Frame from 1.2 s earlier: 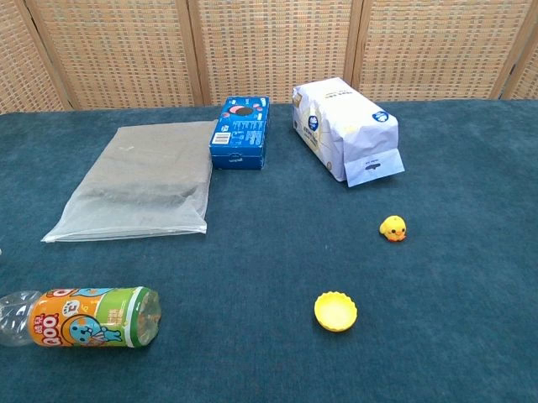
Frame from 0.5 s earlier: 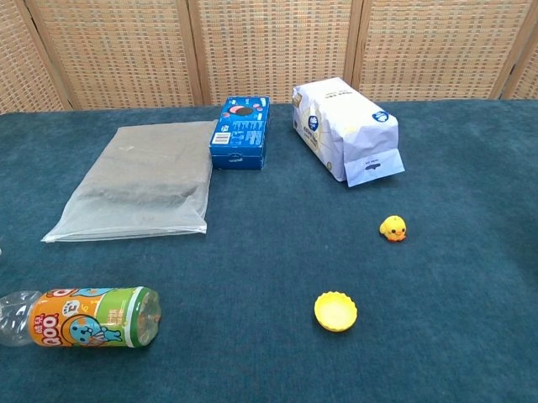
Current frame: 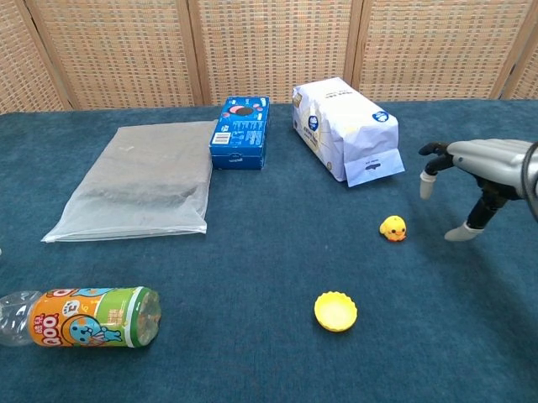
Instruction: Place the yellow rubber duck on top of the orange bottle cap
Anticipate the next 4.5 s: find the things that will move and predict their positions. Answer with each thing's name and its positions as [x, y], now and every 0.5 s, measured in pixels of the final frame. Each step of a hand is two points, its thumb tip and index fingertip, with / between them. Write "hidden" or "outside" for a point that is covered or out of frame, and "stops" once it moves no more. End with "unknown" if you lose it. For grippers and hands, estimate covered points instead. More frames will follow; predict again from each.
yellow rubber duck: [393, 228] [393, 228] [393, 228] [394, 228] [378, 221] [342, 277] [327, 299] [333, 307] stops
five-fingered robot hand: [447, 237]/[425, 196] [418, 236]/[405, 203] [404, 237]/[396, 211] [397, 239]/[393, 216] [382, 233]/[375, 208] [351, 290]/[335, 262] [337, 313]/[318, 284] [343, 316]/[292, 260] [395, 227]/[330, 137] outside

